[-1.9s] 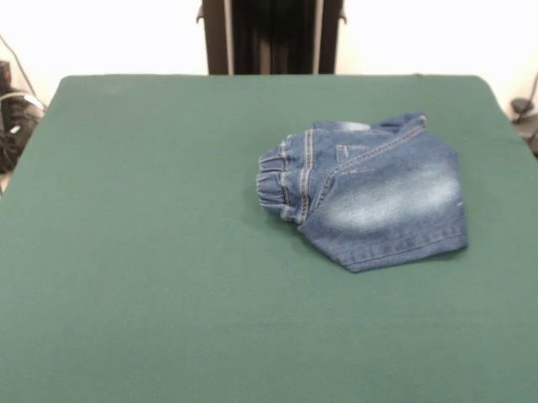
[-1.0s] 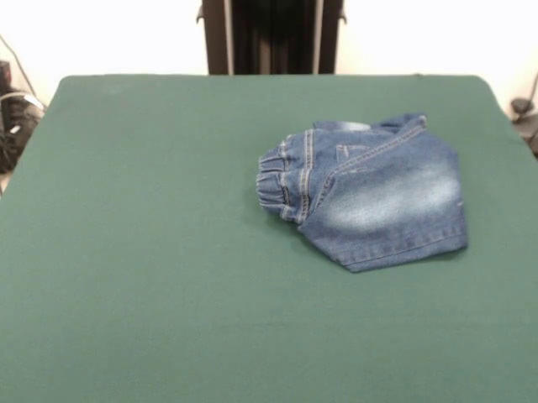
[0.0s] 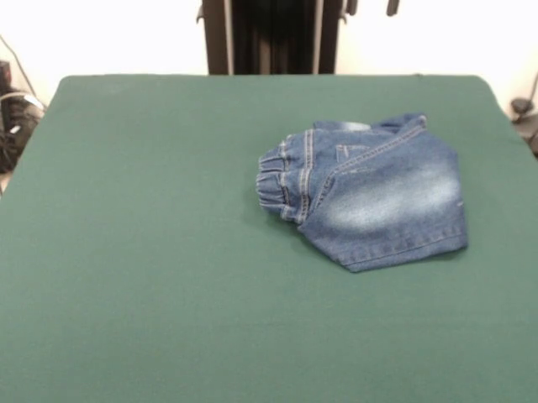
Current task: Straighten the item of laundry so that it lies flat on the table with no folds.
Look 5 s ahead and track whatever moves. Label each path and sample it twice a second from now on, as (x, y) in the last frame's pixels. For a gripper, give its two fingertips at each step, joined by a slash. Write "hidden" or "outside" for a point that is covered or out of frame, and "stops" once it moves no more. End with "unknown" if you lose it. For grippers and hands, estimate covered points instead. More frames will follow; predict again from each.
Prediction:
gripper: (388, 9)/(358, 9) (384, 20)/(355, 19) (380, 27)/(352, 26) (373, 32)/(345, 31) (363, 38)/(335, 38) (358, 44)/(330, 44) (358, 48)/(330, 47) (359, 56)/(330, 55) (356, 71)/(327, 70) (337, 88)/(306, 86) (312, 95)/(281, 94)

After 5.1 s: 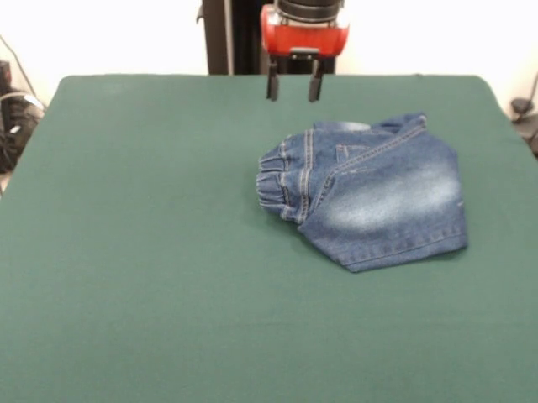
blue denim jeans: (373, 191) (373, 191) (373, 191) (373, 191) (373, 191) (373, 191) (374, 191) (374, 191) (373, 190) (360, 185) (326, 177)
gripper: (310, 96)/(280, 95) (325, 97)/(296, 100) (337, 100)/(308, 105) (335, 110)/(307, 116) (340, 119)/(312, 125) (342, 129)/(315, 136) (343, 139)/(317, 147) (332, 148)/(329, 149) (329, 148)/(329, 148) (307, 145)/(307, 145) (253, 141)/(253, 141)

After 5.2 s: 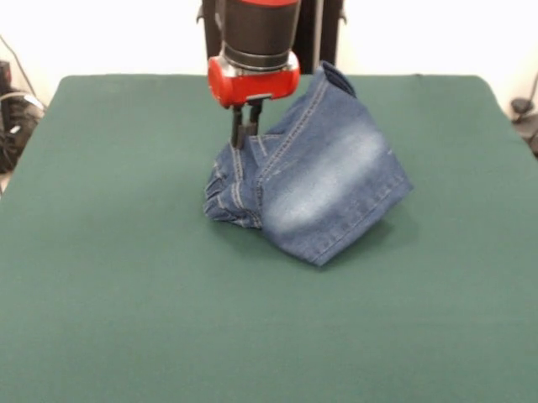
blue denim jeans: (312, 173) (306, 175) (303, 174) (282, 168) (268, 165) (261, 164) (232, 159) (195, 152) (177, 152) (177, 157) (177, 157)
gripper: (246, 141)/(246, 141) (243, 141)/(243, 141) (242, 139)/(242, 139) (223, 124)/(223, 124) (216, 114)/(216, 114) (211, 115)/(211, 115) (182, 106)/(182, 106) (138, 89)/(138, 89) (133, 84)/(130, 85) (144, 80)/(114, 86) (156, 82)/(126, 88)

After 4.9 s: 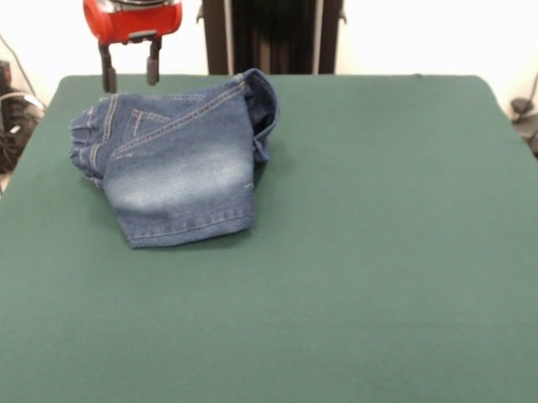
gripper: (152, 81)/(122, 88) (191, 86)/(163, 94) (227, 88)/(203, 97) (226, 97)/(201, 106) (234, 118)/(211, 127) (224, 132)/(224, 132) (232, 132)/(225, 135) (240, 131)/(216, 140) (232, 143)/(230, 143) (228, 143)/(228, 143) (234, 138)/(234, 138)

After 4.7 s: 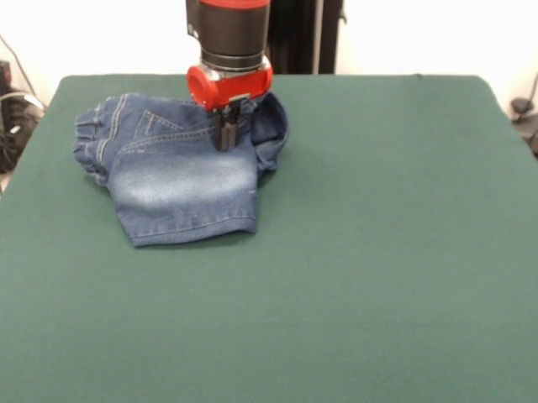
blue denim jeans: (182, 162) (183, 161) (182, 158) (182, 158) (192, 149) (188, 156) stops
gripper: (231, 142)/(231, 142) (236, 129)/(236, 129) (230, 117)/(230, 117) (229, 114)/(229, 114) (257, 90)/(257, 90) (287, 55)/(287, 55) (287, 57)/(287, 57) (229, 74)/(229, 74) (240, 72)/(213, 73) (258, 77)/(224, 79) (270, 98)/(235, 99)

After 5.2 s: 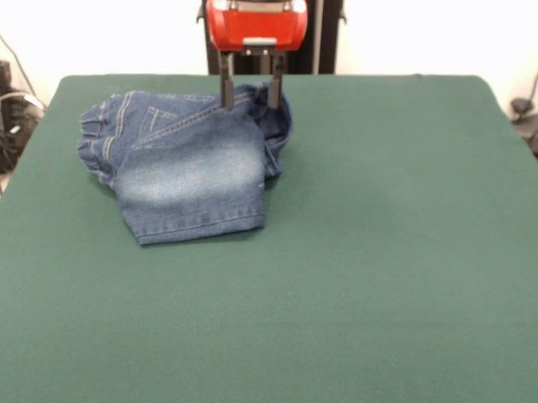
gripper: (272, 105)/(238, 106) (273, 103)/(240, 105) (273, 86)/(239, 88) (262, 74)/(228, 76) (210, 73)/(176, 74) (211, 94)/(179, 95) (232, 116)/(202, 118) (239, 125)/(211, 128) (240, 110)/(211, 113) (235, 90)/(204, 93) (239, 93)/(207, 96)

